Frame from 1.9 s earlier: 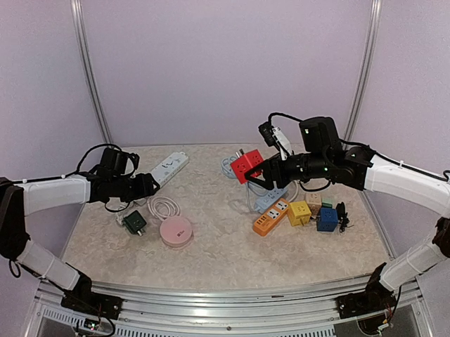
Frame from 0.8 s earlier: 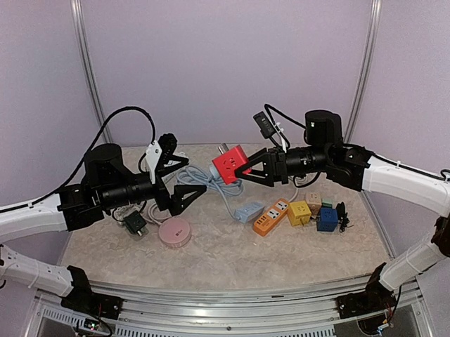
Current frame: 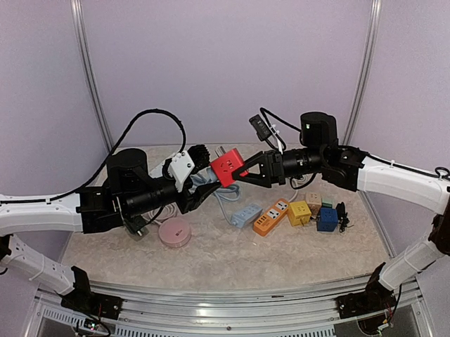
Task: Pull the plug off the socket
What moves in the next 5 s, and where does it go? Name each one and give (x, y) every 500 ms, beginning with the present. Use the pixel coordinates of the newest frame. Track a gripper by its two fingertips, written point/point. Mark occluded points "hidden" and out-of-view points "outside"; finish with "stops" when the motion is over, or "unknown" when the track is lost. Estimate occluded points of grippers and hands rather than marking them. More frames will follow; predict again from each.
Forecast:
red cube socket: (229, 167) (230, 167) (225, 169) (220, 171) (219, 176) (218, 179) (218, 180) (219, 180) (221, 181) (223, 180) (224, 182)
light blue plug: (212, 174) (213, 175) (210, 175) (207, 177) (208, 184) (209, 188) (209, 188) (210, 188) (212, 189) stops
robot's left gripper: (209, 164)/(221, 184) (212, 168)/(220, 181) (213, 180)/(220, 192) (203, 177)/(211, 184) (202, 185)/(209, 189) (204, 186)/(211, 190) (204, 187)/(211, 190) (206, 188)/(212, 192) (209, 189)/(215, 193) stops
robot's right gripper: (234, 175)/(234, 171) (233, 176)/(235, 172) (233, 175)/(241, 169) (235, 180)/(248, 173) (220, 190)/(237, 179) (211, 198)/(229, 184) (215, 198)/(230, 185) (216, 198)/(231, 186) (219, 200)/(233, 186) stops

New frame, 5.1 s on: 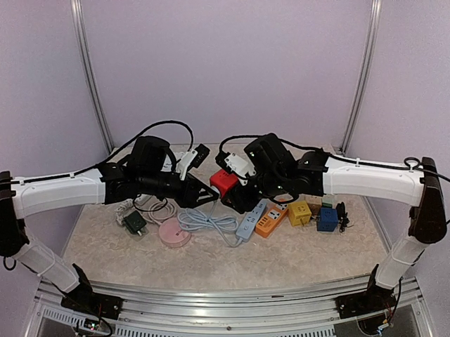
robot's left gripper: (211, 191)/(217, 196) (212, 189)/(218, 194) (211, 187)/(219, 192) (212, 194)/(217, 198) (210, 185)/(210, 185) (204, 178)/(219, 190) (207, 181)/(221, 189) (211, 179)/(225, 187) (213, 180)/(225, 188) (216, 183)/(225, 189) (215, 183)/(222, 189)

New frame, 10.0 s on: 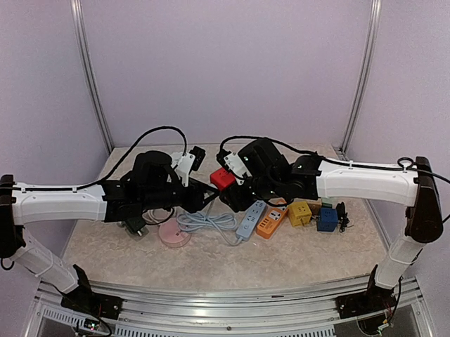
red cube socket: (223, 180) (222, 183) (222, 178) (225, 173) (232, 169) (240, 167) (249, 166) (248, 167) (231, 164) (221, 164) (216, 165)
light blue plug: (213, 189) (212, 192) (212, 188) (206, 188) (199, 190) (195, 192) (191, 194) stops
light blue power strip: (251, 220) (252, 220) (251, 218) (249, 218) (247, 217) (243, 216) (240, 216) stops
robot's left gripper: (209, 188)/(217, 192) (209, 191)/(216, 196) (209, 186)/(216, 191) (201, 186)/(209, 189) (184, 183)/(192, 184) (169, 183)/(177, 182) (160, 189)/(180, 184) (163, 163)/(182, 157) (196, 157)/(206, 150) (211, 172)/(219, 162) (215, 170)/(220, 160)
robot's right gripper: (219, 200)/(235, 188) (221, 202)/(234, 188) (222, 196)/(237, 184) (224, 189)/(241, 178) (232, 183)/(249, 174) (243, 180)/(257, 173) (242, 183)/(254, 173) (242, 187)/(253, 173) (222, 183)/(236, 168) (213, 183)/(228, 168) (210, 183)/(225, 168)

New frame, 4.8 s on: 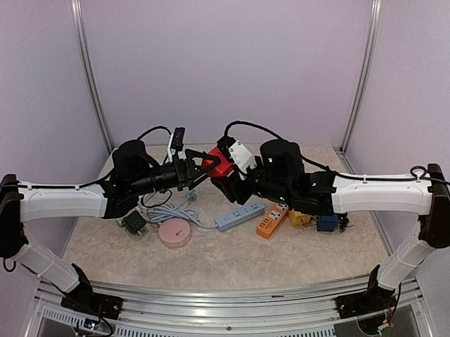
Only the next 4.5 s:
red cube socket: (217, 164) (215, 167) (203, 163) (190, 166) (195, 182) (204, 198) (208, 208) stops
robot's left gripper: (213, 170)/(219, 160) (216, 171)/(220, 163) (203, 163)/(207, 155) (189, 169)/(186, 171) (189, 185)/(200, 189) (200, 202)/(212, 204) (198, 205)/(217, 209) (189, 190)/(208, 192) (135, 171)/(151, 167) (90, 172)/(111, 167)
robot's right gripper: (212, 181)/(226, 166) (210, 185)/(224, 168) (216, 192)/(237, 167) (228, 175)/(242, 158) (239, 172)/(258, 161) (245, 173)/(266, 163) (247, 172)/(269, 162) (250, 170)/(275, 161) (288, 168)/(312, 164) (331, 174)/(354, 175)

